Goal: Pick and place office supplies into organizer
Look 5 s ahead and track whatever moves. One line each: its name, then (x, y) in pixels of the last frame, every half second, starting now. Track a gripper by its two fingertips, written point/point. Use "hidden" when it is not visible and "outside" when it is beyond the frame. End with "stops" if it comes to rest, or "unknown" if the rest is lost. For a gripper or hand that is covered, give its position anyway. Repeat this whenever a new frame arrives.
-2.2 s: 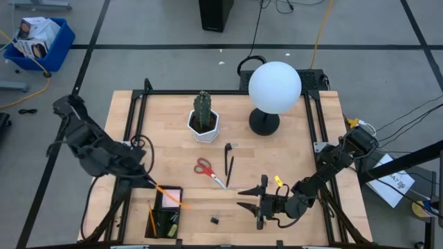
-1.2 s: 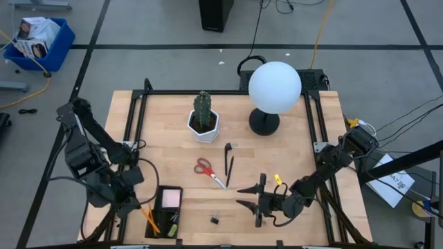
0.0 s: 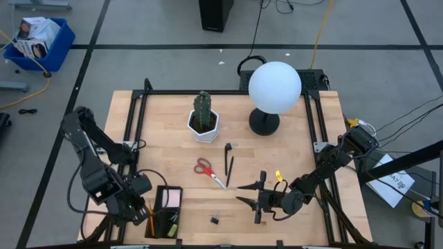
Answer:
orange pencil: (147, 207) (152, 214) (157, 215) stops
robot's left gripper: (144, 204)/(144, 205) (149, 213)/(150, 214) (155, 208)/(156, 211) (165, 198)/(166, 201) (181, 176)/(182, 179) (190, 180)/(191, 183) (200, 192)/(201, 194) (211, 200)/(215, 204) (214, 214)/(222, 216) (210, 213)/(219, 215) (211, 219)/(220, 221)
robot's right gripper: (236, 196)/(237, 188) (236, 196)/(237, 188) (236, 196)/(237, 188) (236, 195)/(237, 187) (232, 190)/(233, 182) (234, 216)/(231, 208) (236, 216)/(232, 208) (245, 212)/(243, 205) (258, 208)/(255, 202) (266, 203)/(263, 197) (268, 202)/(265, 196)

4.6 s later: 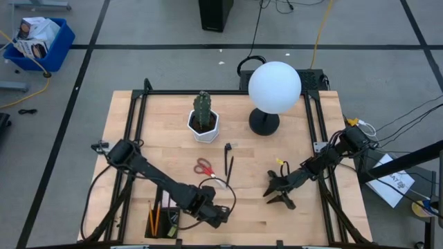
robot's left gripper: (208, 214)/(218, 216) (211, 219)/(219, 222) (209, 223)/(218, 225) (212, 221)/(221, 223) (212, 219)/(221, 222) (209, 219)/(217, 223) (210, 218)/(217, 220) (213, 219)/(215, 220) (213, 212)/(213, 212) (213, 198)/(213, 198) (233, 210)/(234, 211)

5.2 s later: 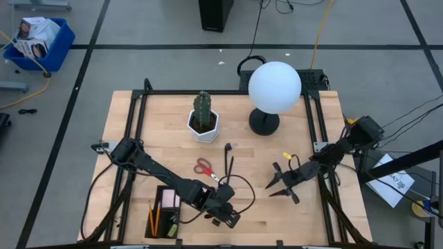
robot's left gripper: (232, 210)/(233, 210) (231, 211)/(232, 212) (230, 214)/(230, 215) (226, 223)/(226, 224) (218, 233)/(219, 234) (213, 229)/(213, 229) (215, 218)/(217, 220) (211, 217)/(221, 223) stops
robot's right gripper: (268, 197)/(264, 190) (279, 191)/(275, 184) (287, 182)/(282, 175) (285, 175)/(282, 168) stops

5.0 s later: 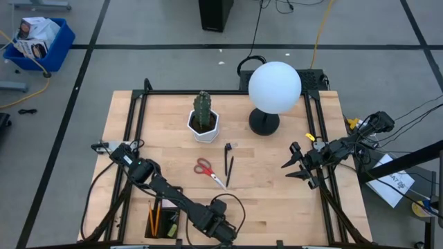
robot's left gripper: (212, 220)/(221, 226) (214, 220)/(221, 224) (213, 223)/(219, 228) (198, 222)/(202, 229) (178, 221)/(181, 229) (176, 218)/(177, 224) (183, 220)/(185, 233) (182, 221)/(184, 234) (190, 216)/(192, 227) stops

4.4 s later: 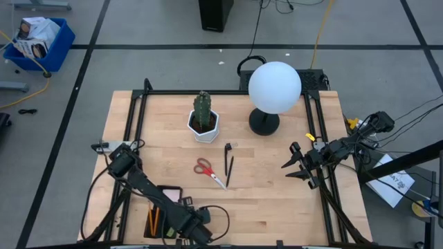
robot's left gripper: (190, 217)/(191, 227) (189, 219)/(190, 229) (189, 218)/(189, 230) (188, 220)/(188, 230) (188, 220)/(189, 229) (184, 219)/(184, 229) (173, 218)/(174, 223) (180, 216)/(181, 229) (180, 215)/(180, 229) (180, 217)/(181, 225) (181, 216)/(181, 224)

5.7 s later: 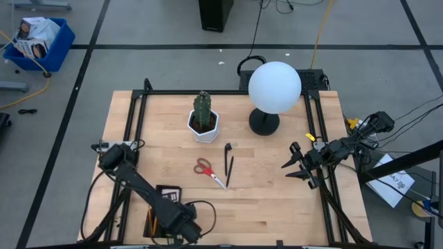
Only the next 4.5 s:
robot's left gripper: (170, 216)/(171, 224) (164, 217)/(166, 228) (170, 204)/(172, 215) (194, 189)/(198, 198) (231, 177)/(234, 184) (233, 159)/(235, 167) (228, 158)/(229, 164) (231, 158)/(232, 165) (226, 174)/(226, 181) (226, 178)/(225, 185)

